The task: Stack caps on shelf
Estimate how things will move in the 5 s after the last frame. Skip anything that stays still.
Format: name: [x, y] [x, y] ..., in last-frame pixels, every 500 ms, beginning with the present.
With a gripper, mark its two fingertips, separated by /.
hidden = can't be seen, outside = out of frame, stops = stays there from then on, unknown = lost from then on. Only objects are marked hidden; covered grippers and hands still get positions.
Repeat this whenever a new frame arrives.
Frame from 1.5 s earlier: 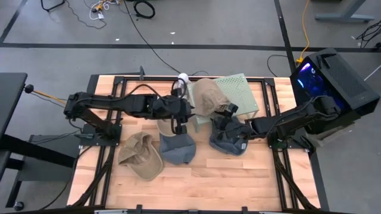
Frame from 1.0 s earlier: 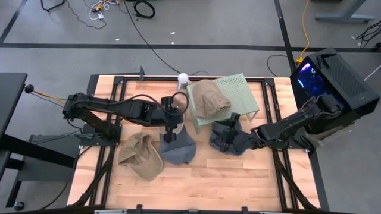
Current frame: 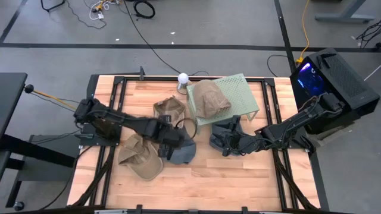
tan baseball cap: [170, 116] [171, 115] [171, 115] [172, 114] [173, 114] [172, 113] [180, 112] [187, 122] [189, 127] [189, 128] [190, 131]
blue-grey baseball cap: [177, 146] [178, 145] [179, 143] [180, 143] [180, 143] [182, 142] [192, 155] [195, 159] stops
robot's left gripper: [170, 132]/[170, 140] [162, 135]/[161, 141] [161, 130]/[159, 135] [167, 129]/[165, 133] [168, 123]/[166, 128] [167, 124]/[167, 124] [165, 116]/[165, 116] [169, 124]/[169, 124] [170, 126]/[170, 126] [171, 128]/[171, 128] [174, 132]/[174, 133]
robot's right gripper: [213, 133]/[215, 125] [213, 133]/[215, 125] [212, 133]/[215, 125] [212, 133]/[215, 124] [212, 133]/[215, 125] [212, 133]/[215, 124] [209, 137]/[211, 128] [209, 147]/[209, 137] [209, 147]/[209, 141] [208, 141]/[208, 136] [207, 140]/[207, 134]

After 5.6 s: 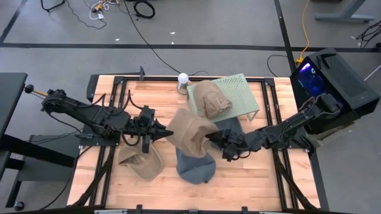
tan baseball cap: [191, 132] [193, 132] [196, 138] [200, 139] [217, 144] [219, 137] [210, 113] [209, 90] [207, 84] [207, 83] [207, 89]
robot's left gripper: [174, 132]/[174, 133] [173, 132]/[173, 134] [173, 129]/[172, 141] [173, 124]/[173, 137] [171, 117]/[172, 130] [178, 117]/[180, 130] stops
robot's right gripper: [206, 137]/[206, 136] [212, 133]/[212, 133] [217, 140]/[217, 140] [225, 138]/[225, 138] [229, 137]/[229, 137] [226, 128]/[226, 128] [223, 94]/[223, 94] [217, 66]/[217, 66] [211, 62]/[211, 62] [211, 63]/[211, 63] [209, 73]/[210, 73]

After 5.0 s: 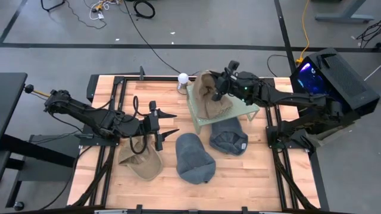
tan baseball cap: [207, 89] [212, 94] [213, 98] [214, 102] [215, 102] [215, 103] [214, 105] [215, 105] [215, 104] [215, 102] [214, 100]
robot's left gripper: [177, 116]/[179, 129] [176, 117]/[178, 130] [176, 117]/[178, 130] [176, 117]/[178, 130] [176, 117]/[179, 130] [176, 117]/[179, 130] [182, 111]/[185, 123] [196, 100]/[199, 111] [200, 96]/[204, 106] [198, 102]/[202, 112] [200, 105]/[204, 115]
robot's right gripper: [209, 73]/[210, 73] [221, 77]/[221, 77] [223, 94]/[223, 94] [220, 103]/[221, 102] [219, 110]/[220, 109] [216, 124]/[217, 116] [221, 125]/[221, 115] [212, 135]/[212, 135] [211, 123]/[211, 123] [212, 111]/[212, 111] [216, 104]/[216, 104]

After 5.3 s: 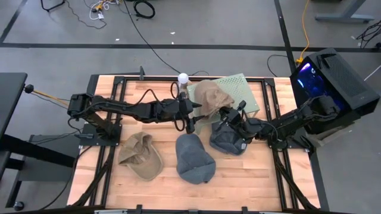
robot's left gripper: [202, 106]/[205, 116] [194, 103]/[197, 113] [196, 104]/[199, 114] [199, 112]/[201, 122] [195, 111]/[197, 122] [194, 112]/[195, 123] [190, 118]/[191, 129] [189, 124]/[189, 135] [188, 126]/[189, 136] [178, 137]/[177, 147] [168, 146]/[168, 155]
robot's right gripper: [216, 103]/[216, 103] [221, 102]/[221, 102] [218, 104]/[218, 104] [216, 107]/[217, 107] [216, 115]/[220, 110] [222, 121]/[225, 115] [225, 128]/[227, 122] [224, 127]/[226, 120] [226, 125]/[227, 118] [228, 139]/[227, 132] [224, 142]/[224, 134]

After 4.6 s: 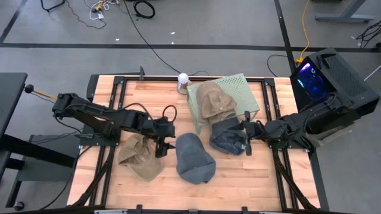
tan baseball cap: [141, 156] [141, 156] [141, 156] [141, 156] [141, 156] [141, 156] [141, 156] [141, 156] [141, 155] [148, 155] [161, 159]
robot's left gripper: [174, 138]/[174, 148] [167, 149]/[166, 158] [166, 152]/[165, 160] [164, 155]/[163, 163] [164, 156]/[163, 163] [161, 157]/[160, 165] [149, 166]/[149, 174] [139, 170]/[138, 178] [140, 168]/[137, 175] [147, 164]/[147, 165] [165, 169]/[165, 169]
robot's right gripper: [227, 137]/[227, 130] [221, 144]/[221, 136] [216, 155]/[215, 147] [216, 161]/[214, 153] [216, 161]/[214, 153] [220, 170]/[216, 163] [221, 171]/[217, 163] [221, 170]/[217, 163] [221, 170]/[217, 163] [221, 170]/[217, 163] [218, 165]/[216, 157]

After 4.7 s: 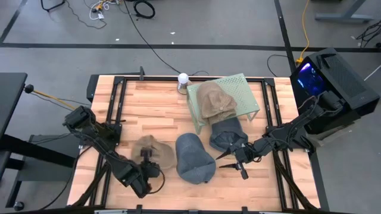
tan baseball cap: [152, 155] [167, 162] [180, 165] [191, 158] [196, 139] [196, 138] [196, 139] [198, 143] [203, 138] [194, 126] [186, 121]
robot's left gripper: [156, 167]/[156, 167] [169, 169]/[169, 169] [174, 171]/[174, 172] [177, 162]/[176, 163] [181, 146]/[181, 147] [181, 146]/[180, 147] [183, 141]/[183, 146] [184, 139]/[183, 154] [184, 147]/[184, 148] [180, 141]/[180, 141] [167, 130]/[167, 131]
robot's right gripper: [219, 167]/[216, 159] [218, 165]/[216, 157] [218, 165]/[216, 157] [218, 164]/[216, 156] [222, 168]/[219, 160] [209, 157]/[207, 148] [208, 150]/[208, 141] [212, 149]/[212, 139] [209, 148]/[210, 139] [207, 146]/[209, 138] [206, 137]/[209, 130]

